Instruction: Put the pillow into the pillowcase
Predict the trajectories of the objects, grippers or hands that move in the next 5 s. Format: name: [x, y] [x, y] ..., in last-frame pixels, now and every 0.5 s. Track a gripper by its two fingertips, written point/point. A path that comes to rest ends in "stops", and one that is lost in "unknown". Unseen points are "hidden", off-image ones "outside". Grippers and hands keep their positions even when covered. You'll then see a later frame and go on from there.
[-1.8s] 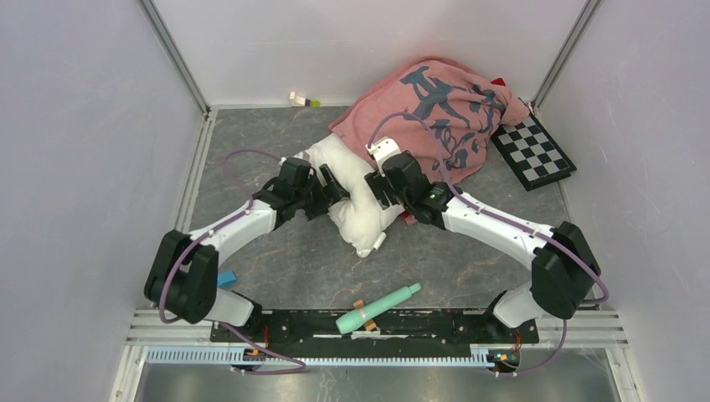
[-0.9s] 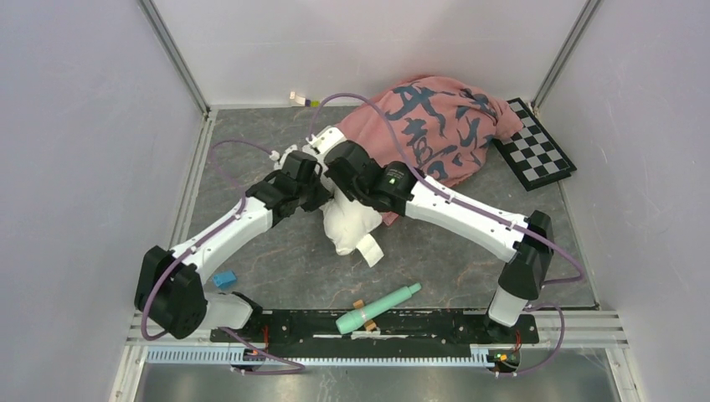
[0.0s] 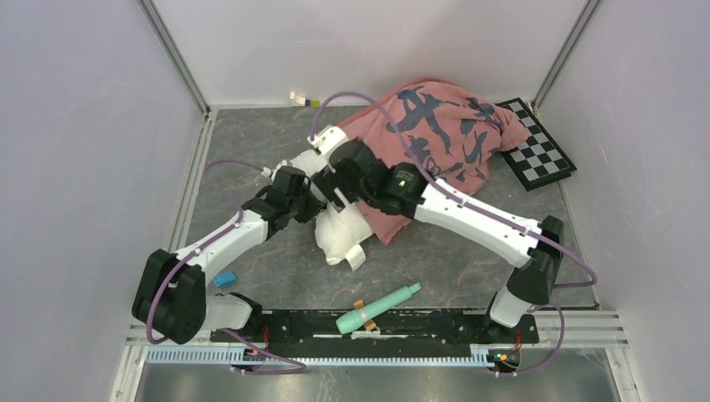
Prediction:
white pillow: [374, 175] [374, 175] [374, 175] [376, 174] [381, 171] [384, 169] [382, 170] [377, 170] [373, 197] [366, 205] [363, 203]
pink and red patterned pillowcase: [423, 148] [422, 153] [422, 153] [415, 148] [411, 137] [408, 130] [409, 130] [422, 124] [424, 136] [411, 145] [405, 146]
robot's left gripper: [324, 208]/[324, 208] [324, 209]/[324, 209] [325, 210]/[325, 210] [332, 208]/[332, 208] [330, 206]/[335, 202] [320, 214]/[351, 208] [292, 190]/[319, 180] [323, 184]/[323, 184] [297, 191]/[321, 180] [279, 209]/[305, 194] [288, 223]/[311, 207]
robot's right gripper: [333, 191]/[358, 169] [322, 155]/[346, 133] [342, 141]/[344, 140] [307, 150]/[307, 150] [363, 174]/[395, 157] [403, 232]/[431, 218] [406, 227]/[420, 222] [370, 181]/[370, 181] [320, 126]/[320, 126] [308, 142]/[327, 128] [336, 176]/[357, 151]

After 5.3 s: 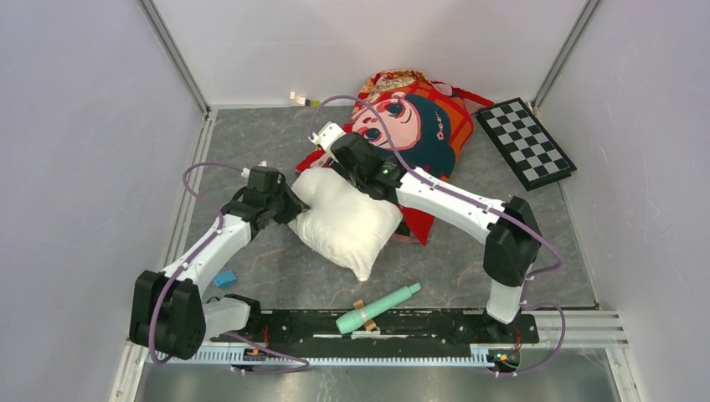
white pillow: [364, 201] [365, 192] [367, 187] [367, 185] [367, 185] [369, 180] [370, 176] [364, 181] [359, 182] [358, 171] [355, 146]
pink and red patterned pillowcase: [406, 143] [408, 140] [410, 145] [408, 144] [407, 143] [408, 137] [410, 132] [413, 144] [415, 151] [418, 149] [423, 145]
robot's left gripper: [303, 211]/[307, 208] [310, 197]/[310, 197] [304, 183]/[316, 175] [286, 194]/[311, 179] [315, 236]/[339, 223] [338, 213]/[338, 213] [338, 212]/[338, 212] [326, 218]/[337, 210] [295, 224]/[314, 210] [282, 218]/[298, 199] [301, 208]/[313, 188]
robot's right gripper: [355, 167]/[364, 158] [325, 178]/[325, 178] [347, 186]/[373, 167] [393, 214]/[420, 196] [395, 205]/[411, 195] [375, 171]/[375, 171] [350, 186]/[350, 186] [337, 190]/[360, 167] [333, 193]/[354, 168] [348, 163]/[348, 163] [370, 110]/[370, 110]

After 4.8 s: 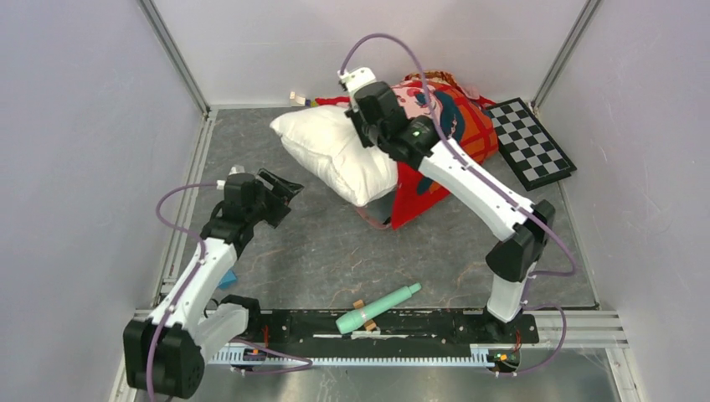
white pillow: [357, 152] [352, 136] [352, 142] [349, 158] [351, 157] [351, 157] [352, 156] [353, 154] [355, 143] [367, 79] [384, 52]
pink and red patterned pillowcase: [425, 144] [419, 146] [418, 149] [414, 152] [414, 152] [414, 152] [414, 152] [414, 151] [413, 147] [391, 126] [361, 142]
robot's left gripper: [290, 207]/[302, 187] [328, 201]/[341, 183] [346, 191]/[346, 190] [346, 191]/[346, 191] [347, 189]/[347, 189] [345, 189]/[345, 189] [345, 190]/[345, 190] [345, 188]/[345, 188] [343, 182]/[343, 182] [333, 89]/[333, 89] [318, 6]/[318, 6]
robot's right gripper: [363, 127]/[363, 127] [367, 107]/[367, 107] [370, 119]/[370, 119] [365, 147]/[391, 134] [386, 138]/[406, 130] [383, 146]/[401, 138] [391, 146]/[408, 140] [398, 144]/[412, 139] [404, 129]/[404, 129] [436, 47]/[436, 47] [438, 13]/[438, 13]

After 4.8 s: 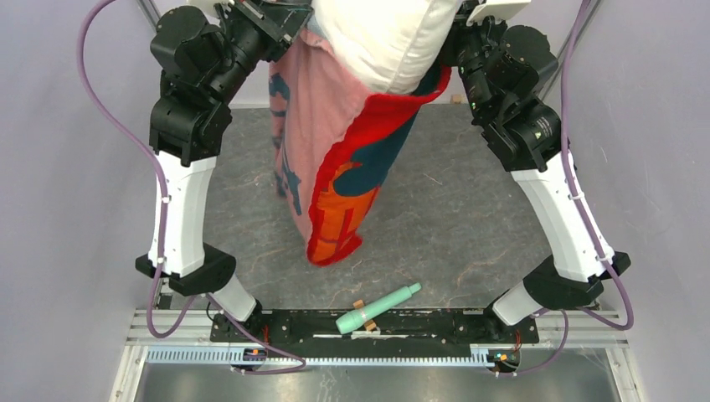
white pillow: [377, 50] [399, 55] [419, 60] [395, 61] [378, 62] [378, 66] [378, 63] [378, 61] [385, 47] [360, 54] [387, 53]
pink and red patterned pillowcase: [341, 133] [407, 161] [400, 123] [378, 124] [360, 126] [357, 127] [356, 126] [357, 123] [375, 121] [363, 128] [363, 123]
robot's left gripper: [311, 7]/[311, 7] [333, 34]/[333, 34] [362, 21]/[362, 21] outside [301, 3]/[301, 3] [298, 12]/[298, 12] [296, 12]/[296, 12] [298, 12]/[298, 12] outside outside outside
robot's right gripper: [448, 12]/[448, 12] outside outside outside [435, 26]/[436, 26] [436, 57]/[458, 55] [427, 82]/[448, 81] [445, 37]/[445, 37] outside outside outside

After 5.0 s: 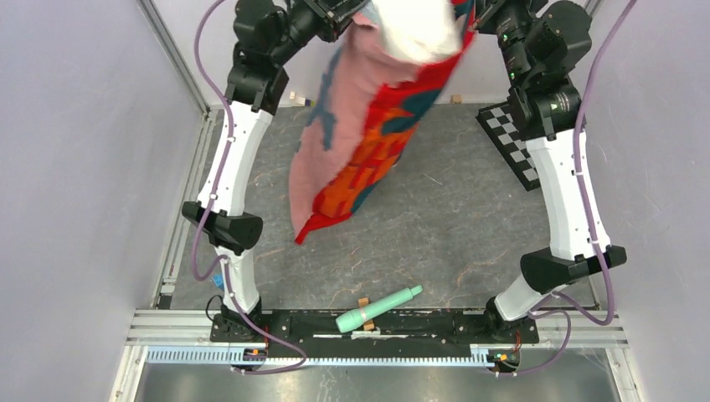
white pillow: [399, 52] [352, 68] [378, 76] [356, 89] [357, 119] [351, 149] hidden hidden hidden hidden hidden
pink and red patterned pillowcase: [365, 121] [349, 113] [365, 112] [341, 115] [334, 143] [322, 168] [322, 178] stops
robot's left gripper: outside outside outside outside outside [426, 101]/[426, 101] [428, 191]/[455, 186] [379, 166]/[407, 167] [395, 211]/[414, 223] [399, 211]/[409, 219] [390, 218]/[390, 218]
robot's right gripper: outside outside outside [437, 1]/[437, 1] [423, 105]/[423, 105] [443, 189]/[445, 189] [465, 191]/[488, 198] [455, 139]/[474, 147] [454, 121]/[474, 128] [454, 120]/[474, 127] [449, 116]/[467, 123]

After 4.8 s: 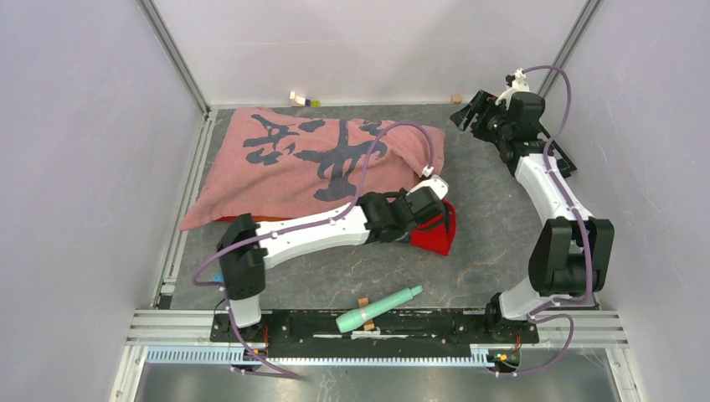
robot's left gripper: [400, 219]/[400, 219] [391, 212]/[401, 220] [403, 209]/[413, 222] [405, 207]/[416, 222] [406, 217]/[406, 217] [392, 218]/[392, 218] [391, 224]/[391, 224] [390, 234]/[390, 234] [400, 251]/[400, 251] [388, 186]/[405, 193] [330, 179]/[335, 178]
robot's right gripper: [452, 117]/[471, 125] [442, 120]/[460, 128] [442, 121]/[459, 128] [442, 121]/[459, 128] [442, 121]/[459, 128] [437, 120]/[453, 128] [432, 130]/[440, 138] [436, 90]/[436, 90] [444, 107]/[451, 114] [440, 140]/[459, 146] [396, 187]/[418, 183]

